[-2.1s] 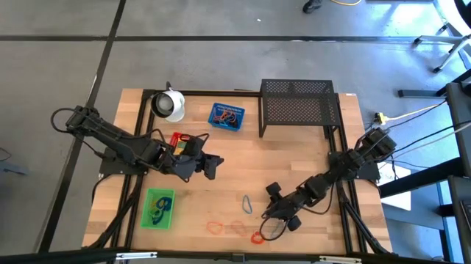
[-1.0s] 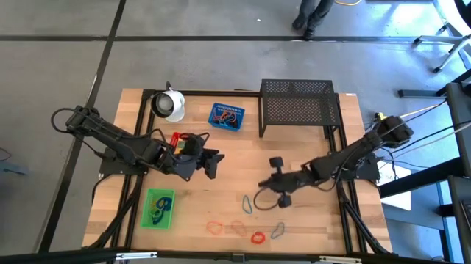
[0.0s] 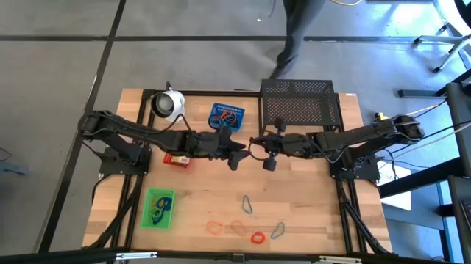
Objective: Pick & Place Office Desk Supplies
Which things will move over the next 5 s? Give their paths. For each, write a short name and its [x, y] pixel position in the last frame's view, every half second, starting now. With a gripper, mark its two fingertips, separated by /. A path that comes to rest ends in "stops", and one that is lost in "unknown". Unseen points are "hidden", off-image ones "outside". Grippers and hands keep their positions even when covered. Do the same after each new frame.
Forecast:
black hair tie: [252, 141] [251, 137] [249, 139] [244, 137] [243, 137] [243, 137] [242, 134] [240, 131] hidden hidden hidden
robot's left gripper: [246, 147]/[251, 153] [248, 143]/[253, 149] [244, 137]/[248, 146] [247, 139]/[250, 149] [250, 136]/[253, 146] [251, 138]/[252, 141] [251, 139]/[251, 140] [240, 127]/[240, 127] [228, 117]/[228, 117] [225, 115]/[226, 115] [222, 114]/[228, 117]
robot's right gripper: [254, 140]/[254, 140] [255, 137]/[255, 137] [252, 140]/[252, 140] [248, 138]/[248, 138] [247, 136]/[247, 135] [247, 136]/[247, 135] [246, 140]/[247, 136] [262, 142]/[265, 131] [272, 160]/[274, 151] [275, 165]/[278, 156] [276, 165]/[279, 156]

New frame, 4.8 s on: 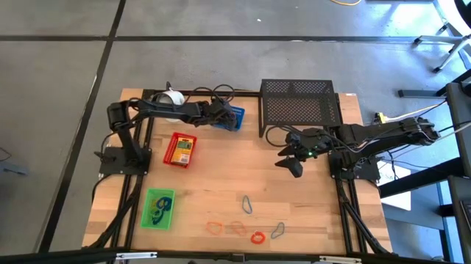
orange rubber band: [215, 228] [215, 228] [215, 228] [215, 228] [215, 228] [215, 228] [219, 214] [227, 182] [231, 155] [231, 133] [230, 116]
robot's left gripper: [223, 114]/[227, 117] [233, 135]/[237, 141] [221, 210]/[219, 220] [213, 223]/[212, 233] [214, 220]/[211, 229] [212, 219]/[212, 222] [221, 211]/[221, 211] [229, 171]/[229, 171] [228, 149]/[228, 149] [229, 118]/[229, 118] [226, 108]/[226, 108]

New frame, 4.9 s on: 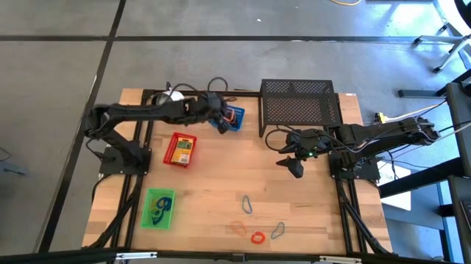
robot's left gripper: [227, 109]/[227, 109] [222, 110]/[222, 110] [220, 107]/[221, 108] [220, 109]/[221, 112] [229, 104]/[232, 108] [233, 149]/[234, 153] [226, 191]/[228, 197] [232, 203]/[232, 209] [233, 226]/[230, 232] [236, 228]/[232, 233] [235, 224]/[232, 228]

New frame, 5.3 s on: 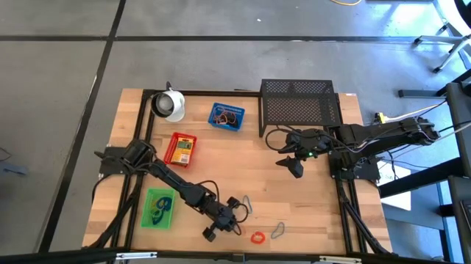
orange rubber band: [238, 227] [243, 212] [241, 175] [242, 139] hidden [224, 106] hidden hidden hidden hidden [230, 117]
robot's left gripper: [230, 227]/[230, 227] [238, 218]/[238, 219] [243, 184]/[243, 185] [242, 146]/[242, 147] [244, 118]/[244, 118] [231, 103]/[231, 103] [227, 114]/[227, 114] [230, 118]/[230, 118] [228, 114]/[232, 117] [238, 132]/[241, 137] [239, 169]/[241, 175]
robot's right gripper: [276, 164]/[278, 153] [276, 164]/[278, 153] [274, 163]/[277, 153] [265, 154]/[266, 142] [264, 138]/[268, 127] [264, 138]/[268, 127] [264, 138]/[268, 127] [264, 138]/[268, 127] [264, 138]/[268, 127] [264, 138]/[267, 127] [264, 148]/[265, 136]

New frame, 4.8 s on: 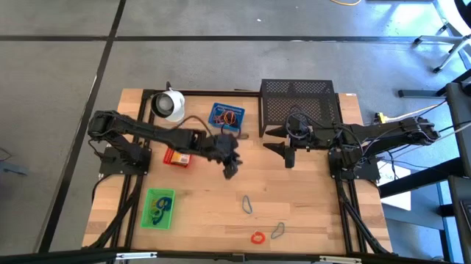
blue hair tie: [247, 205] [247, 205] [247, 205] [247, 205] [247, 205] [251, 193] [253, 175] [248, 151] hidden hidden hidden
robot's left gripper: [240, 156]/[242, 161] [240, 192]/[241, 199] [249, 212]/[248, 220] [248, 207]/[247, 213] [241, 213]/[241, 213] [253, 203]/[253, 203] [254, 175]/[254, 175] [252, 155]/[253, 155] [244, 125]/[244, 125] [234, 117]/[234, 117] [231, 113]/[231, 114]
robot's right gripper: [263, 144]/[266, 133] [279, 180]/[276, 169] [295, 189]/[292, 176] [295, 189]/[293, 176] [294, 188]/[293, 175] [289, 184]/[289, 171] [279, 186]/[277, 173] [268, 192]/[266, 179] [263, 188]/[263, 174] [260, 178]/[262, 165] [259, 174]/[261, 162]

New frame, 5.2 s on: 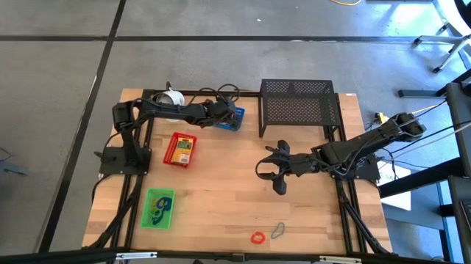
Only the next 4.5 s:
grey hair tie: [278, 230] [278, 230] [278, 230] [278, 230] [278, 230] [277, 231] [269, 213] [254, 185] [246, 153] [248, 148]
robot's left gripper: [230, 111]/[230, 111] [229, 111]/[235, 113] [239, 132]/[245, 136] [234, 153]/[239, 157] [233, 154]/[239, 158] [233, 154]/[239, 158] [233, 154]/[238, 158] [229, 147]/[235, 152] [233, 154]/[238, 165] [240, 138]/[246, 147]
robot's right gripper: [259, 174]/[261, 162] [262, 184]/[262, 172] [288, 207]/[280, 195] [290, 229]/[279, 220] [283, 232]/[274, 223] [280, 229]/[279, 228] [277, 218]/[276, 218] [257, 185]/[257, 185] [249, 154]/[249, 154] [249, 149]/[249, 149]

